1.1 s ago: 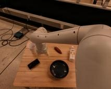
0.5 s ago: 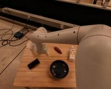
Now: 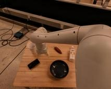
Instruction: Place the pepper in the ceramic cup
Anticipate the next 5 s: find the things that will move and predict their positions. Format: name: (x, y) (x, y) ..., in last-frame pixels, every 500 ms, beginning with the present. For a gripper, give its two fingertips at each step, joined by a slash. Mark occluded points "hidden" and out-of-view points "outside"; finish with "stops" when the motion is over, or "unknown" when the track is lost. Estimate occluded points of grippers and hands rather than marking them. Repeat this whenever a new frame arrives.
dark red pepper: (58, 50) (58, 50) (58, 50) (58, 50) (58, 50) (58, 50) (58, 50) (58, 50) (58, 50) (58, 50) (54, 47)
robot's right gripper: (38, 59)/(49, 58) (38, 59)/(49, 58) (38, 59)/(49, 58) (40, 58)/(51, 56) (47, 54)/(57, 51) (51, 52)/(59, 48) (53, 50)/(61, 47) (54, 50)/(61, 47) (54, 50)/(59, 48) (57, 49)/(57, 49) (53, 46)/(54, 46)

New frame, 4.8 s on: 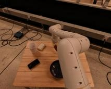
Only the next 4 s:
dark red pepper: (57, 48) (50, 46) (42, 43) (37, 42) (32, 42) (31, 42) (32, 44) (32, 46) (33, 48)
robot's right gripper: (55, 47)/(56, 47) (49, 44)/(49, 44) (40, 42)/(41, 41) (35, 41)/(36, 40) (30, 40)/(31, 40) (29, 40)/(29, 40) (27, 42)/(33, 39) (26, 43)/(34, 38) (26, 43)/(34, 39)

